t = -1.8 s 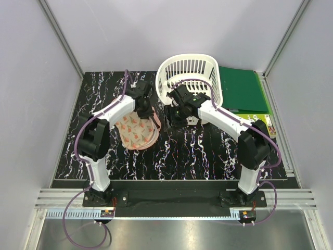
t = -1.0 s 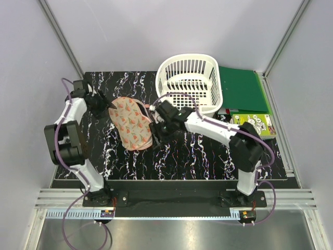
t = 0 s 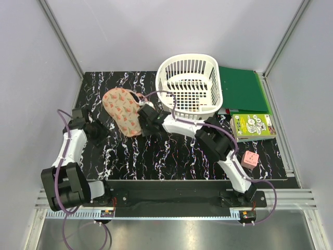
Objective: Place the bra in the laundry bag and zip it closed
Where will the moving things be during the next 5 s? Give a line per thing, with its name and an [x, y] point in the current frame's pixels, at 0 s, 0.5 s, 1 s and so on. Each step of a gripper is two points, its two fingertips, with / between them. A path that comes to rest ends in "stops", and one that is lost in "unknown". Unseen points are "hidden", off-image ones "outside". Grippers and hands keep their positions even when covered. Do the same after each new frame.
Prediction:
pink floral laundry bag: [125, 111] [125, 101] [128, 95] [131, 92] [131, 92] [131, 92] [131, 94] stops
robot's left gripper: [108, 142]/[114, 135] [112, 146]/[116, 142] [134, 116]/[136, 114] [125, 97]/[133, 89] [96, 95]/[99, 89] [104, 98]/[106, 91] [107, 106]/[108, 100] [104, 136]/[107, 126] [102, 100]/[110, 93] [105, 102]/[113, 95] [110, 104]/[113, 101]
robot's right gripper: [144, 134]/[149, 132] [143, 117]/[150, 115] [150, 107]/[159, 105] [157, 104]/[166, 102] [158, 109]/[167, 107] [159, 108]/[169, 107] [156, 107]/[165, 106] [157, 110]/[166, 109] [159, 113]/[168, 112] [160, 112]/[169, 111] [161, 109]/[170, 108]

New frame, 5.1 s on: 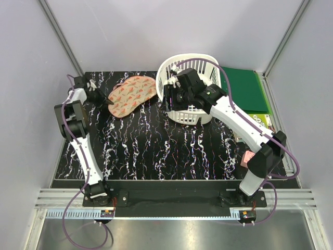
pink floral laundry bag: [132, 95] [134, 119] [131, 128] [131, 129] [131, 129] [131, 129] [131, 129] [130, 128] [129, 124] [128, 123] [126, 120]
robot's left gripper: [111, 105]/[112, 104] [113, 133]/[113, 133] [100, 144]/[111, 132] [102, 148]/[110, 138] [109, 146]/[109, 145] [102, 138]/[109, 131] [108, 148]/[111, 143] [110, 146]/[110, 146] [104, 131]/[104, 131] stops
robot's right gripper: [161, 109]/[170, 108] [159, 124]/[168, 123] [144, 145]/[155, 145] [140, 149]/[151, 152] [136, 141]/[146, 146] [134, 141]/[143, 146] [135, 141]/[144, 146] [135, 141]/[144, 146] [132, 140]/[140, 145] [128, 137]/[136, 142] [122, 135]/[130, 139]

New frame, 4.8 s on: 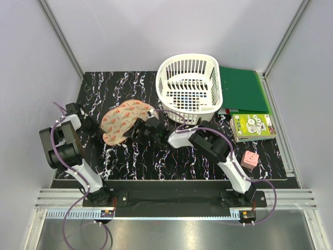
pink floral laundry bag: [126, 121] [125, 118] [124, 117] [127, 114] [129, 111] [130, 110] [130, 110] [131, 110] [132, 109] [131, 110] [129, 115]
robot's left gripper: [104, 132]/[104, 132] [104, 132]/[104, 132] [98, 133]/[104, 126] [112, 141]/[114, 139] [117, 140]/[122, 137] [121, 132]/[124, 131] [121, 131]/[123, 130] [121, 135]/[126, 132] [122, 130]/[125, 128] [120, 129]/[120, 129] [110, 138]/[110, 138]
robot's right gripper: [124, 135]/[132, 140] [118, 136]/[123, 138] [118, 135]/[118, 135] [121, 125]/[121, 126] [125, 128]/[125, 128] [125, 129]/[125, 130] [125, 129]/[125, 129] [123, 126]/[123, 126] [123, 125]/[123, 126] [124, 126]/[124, 127] [123, 132]/[124, 133]

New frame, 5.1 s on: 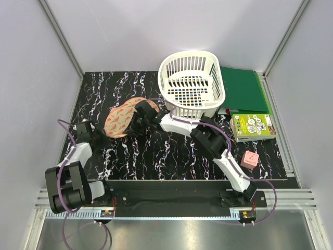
pink floral laundry bag: [129, 116] [129, 118] [133, 120] [133, 121] [132, 122] [129, 122] [125, 122] [122, 124] [119, 123] [119, 125] [124, 130]
robot's left gripper: [111, 139]/[111, 139] [122, 145]/[122, 145] [134, 149]/[134, 149] [135, 151]/[135, 151] [135, 151]/[135, 151] [131, 151]/[131, 151] [129, 149]/[129, 149] [136, 148]/[136, 148] [135, 144]/[135, 144] [118, 144]/[118, 144] [132, 147]/[132, 147]
robot's right gripper: [125, 134]/[125, 134] [134, 136]/[144, 139] [134, 146]/[140, 149] [134, 145]/[141, 149] [136, 146]/[138, 146] [144, 143]/[144, 143] [145, 137]/[148, 138] [138, 142]/[148, 146] [138, 139]/[138, 139] [142, 138]/[142, 138] [140, 143]/[152, 146]

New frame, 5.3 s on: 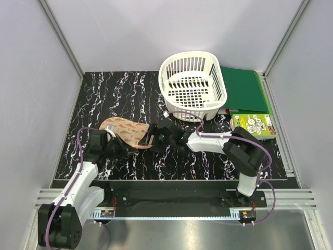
pink floral laundry bag: [127, 133] [135, 136] [146, 135] [148, 138] [151, 139] [150, 141] [140, 137] [137, 134] [146, 133] [148, 131] [144, 132]
robot's left gripper: [137, 150]/[137, 150] [140, 150]/[140, 150] [128, 148]/[128, 148] [139, 151]/[139, 151] [144, 156]/[144, 156] [143, 157]/[143, 157] [130, 155]/[130, 155] [129, 156]/[129, 156] [143, 153]/[143, 153] [146, 154]/[146, 154] [132, 154]/[132, 154]
robot's right gripper: [139, 143]/[150, 148] [148, 146]/[148, 146] [168, 146]/[168, 146] [154, 150]/[164, 156] [152, 152]/[159, 160] [144, 149]/[146, 153] [135, 146]/[135, 146] [144, 145]/[149, 148] [142, 149]/[152, 155] [145, 148]/[150, 151] [156, 148]/[156, 148]

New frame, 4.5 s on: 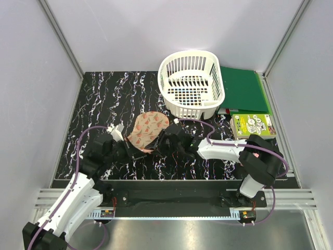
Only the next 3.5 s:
pink floral laundry bag: [148, 131] [144, 132] [145, 133] [147, 133] [146, 133] [151, 133] [154, 135] [156, 136]
robot's left gripper: [146, 154]/[146, 154] [131, 154]/[131, 154] [141, 150]/[141, 150] [145, 151]/[145, 151] [145, 151]/[145, 151] [137, 150]/[138, 149] [141, 146]/[153, 147] [156, 164]/[163, 170]
robot's right gripper: [146, 148]/[149, 151] [155, 147]/[156, 149] [163, 147]/[176, 152] [159, 148]/[170, 157] [153, 147]/[153, 149] [161, 148]/[162, 150] [176, 146]/[191, 152] [205, 153]/[213, 161]

